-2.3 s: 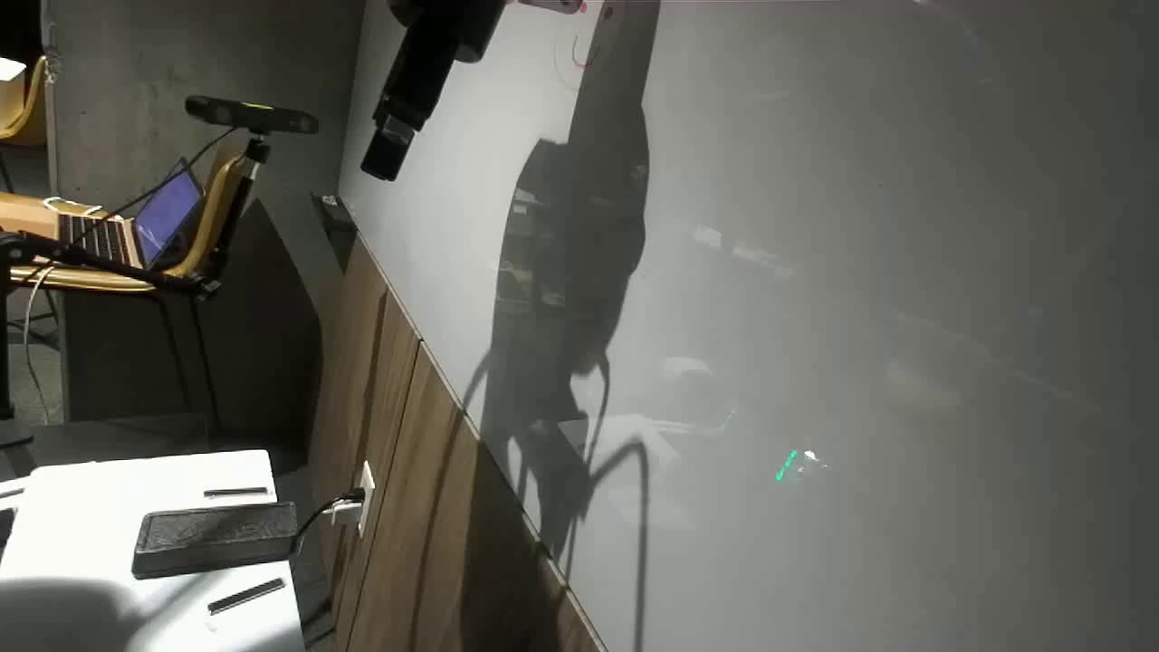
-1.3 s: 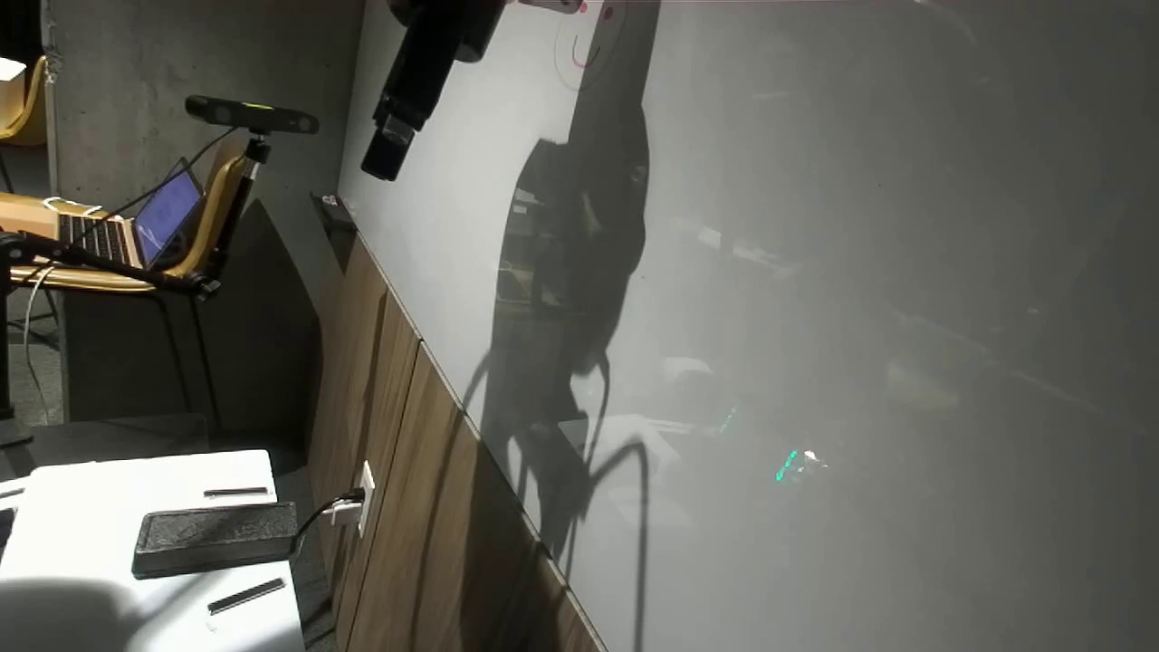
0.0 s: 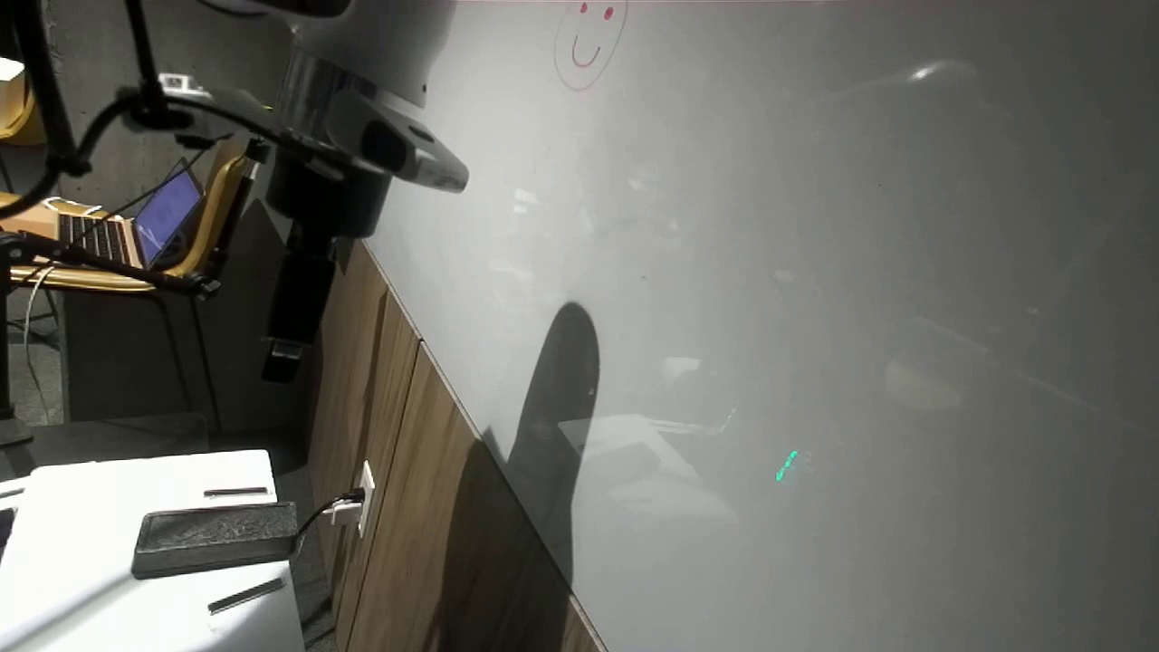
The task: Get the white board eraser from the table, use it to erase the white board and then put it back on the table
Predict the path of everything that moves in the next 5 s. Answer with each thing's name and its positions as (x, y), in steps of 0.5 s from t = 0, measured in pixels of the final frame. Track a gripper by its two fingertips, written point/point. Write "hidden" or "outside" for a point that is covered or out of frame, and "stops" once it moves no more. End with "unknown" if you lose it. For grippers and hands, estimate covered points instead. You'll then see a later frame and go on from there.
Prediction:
black whiteboard eraser: (215, 540) (215, 540) (215, 540) (215, 540) (215, 540) (215, 540) (220, 539) (238, 524) (297, 455) (372, 329) (433, 221)
gripper: (278, 380)/(286, 332) (258, 440)/(259, 387) (261, 493)/(264, 437) (240, 514)/(247, 458) (240, 525)/(247, 468) (237, 554)/(245, 493) (241, 560)/(246, 523) (265, 542)/(267, 507) (321, 471)/(320, 442) (393, 343)/(391, 319) (455, 225)/(449, 206)

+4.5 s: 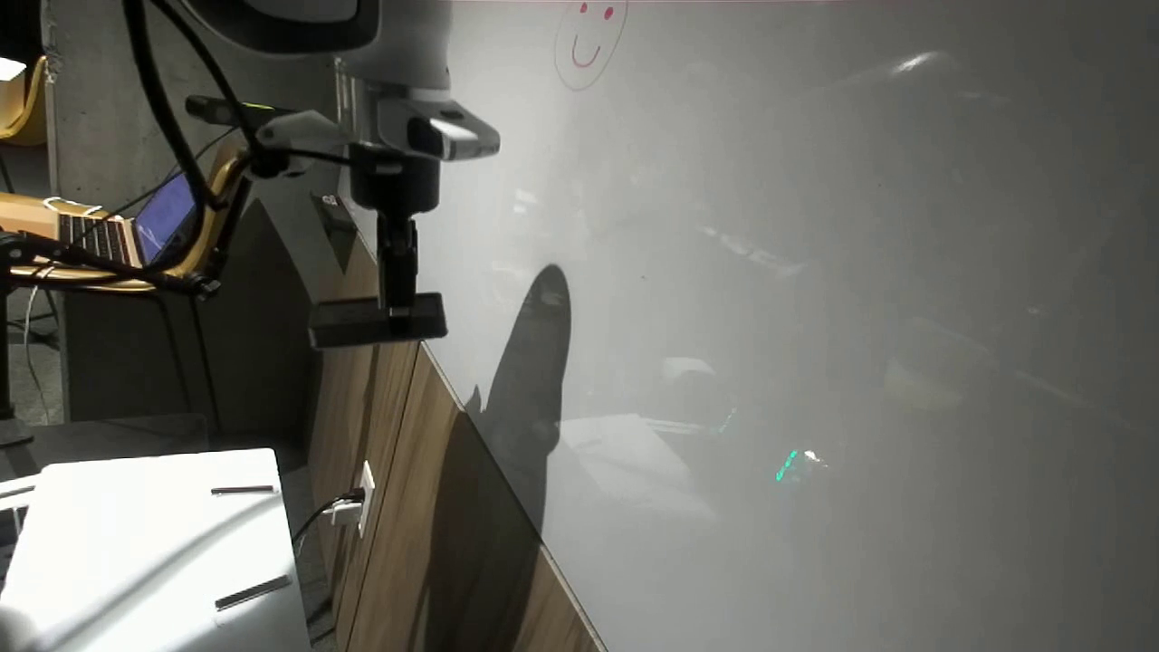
black whiteboard eraser: (377, 321) (437, 213) (475, 154) (508, 108) (538, 65) (551, 49) (564, 34) (578, 55) (586, 122) (582, 127) (592, 51)
gripper: (398, 334)/(396, 311) (459, 218)/(452, 199) (507, 146)/(496, 131) (548, 98)/(535, 85) (560, 63)/(546, 51) (583, 14)/(567, 5) outside (599, 48)/(582, 38) (594, 126)/(577, 112) (588, 124)/(573, 108) (599, 39)/(582, 26)

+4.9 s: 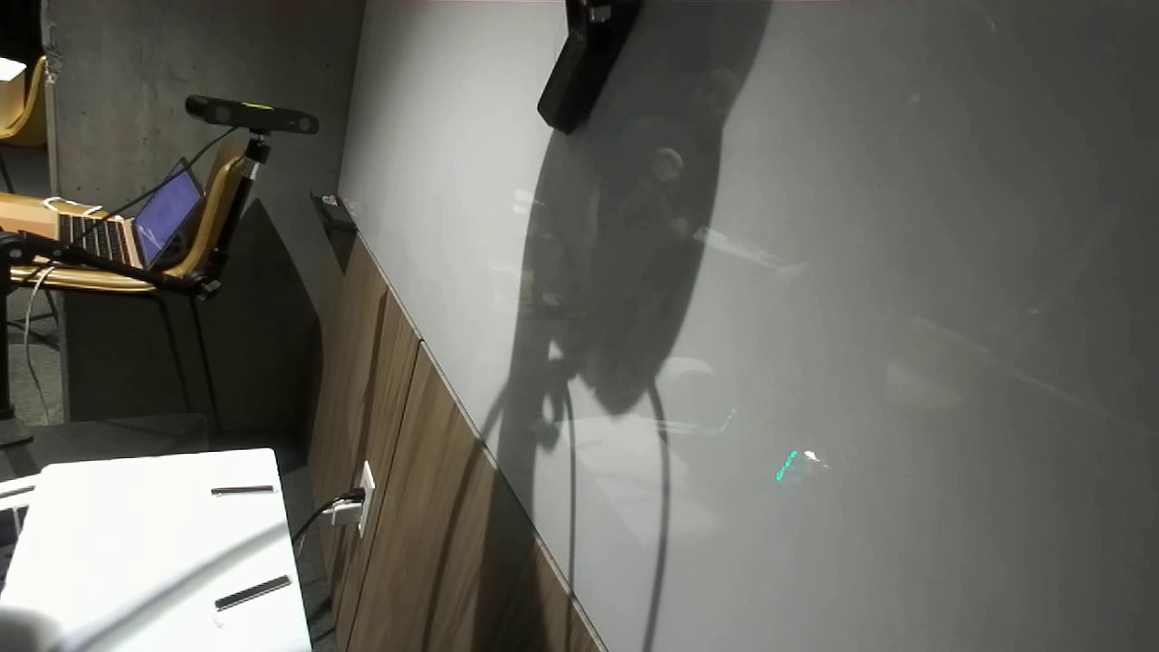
black whiteboard eraser: (590, 58) (606, 4) (590, 0) (560, 35) (548, 75) (561, 101) (572, 121) (560, 228) (524, 293) (434, 338) (296, 432)
gripper: (597, 52)/(580, 39) outside outside (557, 25)/(540, 13) (552, 73)/(537, 59) (568, 105)/(553, 90) (578, 121)/(561, 106) (581, 219)/(562, 203) (543, 284)/(528, 267) (441, 319)/(437, 304) (311, 437)/(323, 412)

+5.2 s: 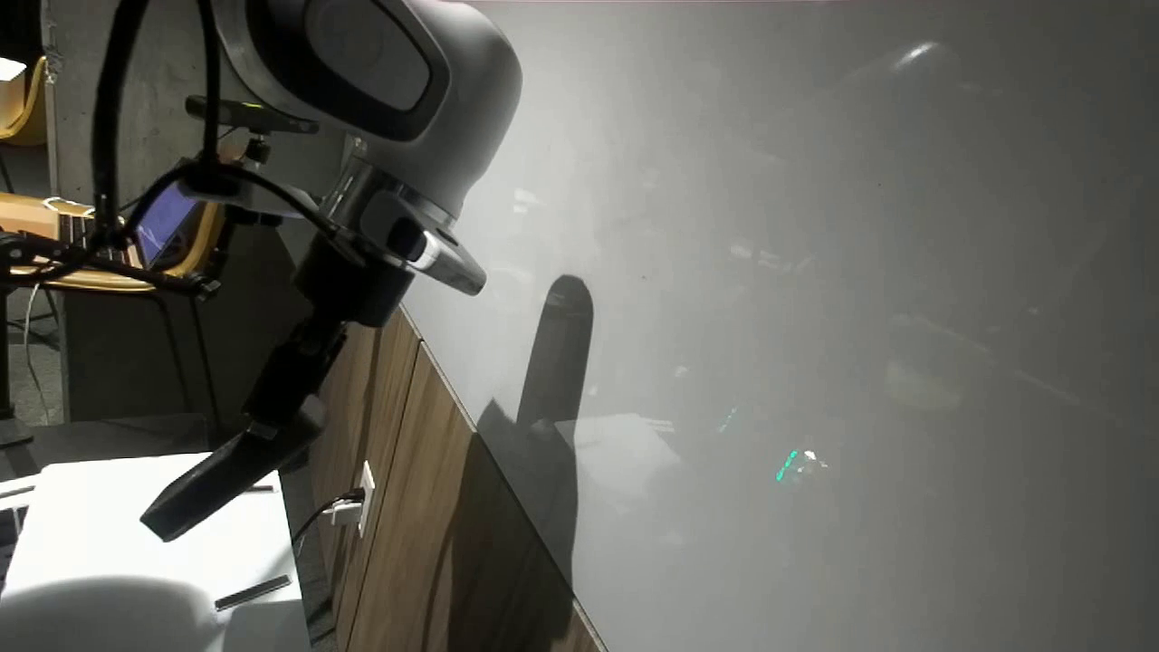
black whiteboard eraser: (232, 471) (116, 481) (129, 458) (132, 485) (155, 525) (166, 542) stops
gripper: (249, 462)/(268, 435) (132, 475)/(161, 447) (142, 454)/(163, 425) (149, 482)/(166, 449) (133, 506)/(155, 465) (168, 477)/(192, 425) (218, 405)/(241, 354) (275, 325)/(285, 278) (294, 280)/(293, 242) (298, 263)/(296, 228) (298, 263)/(296, 228)

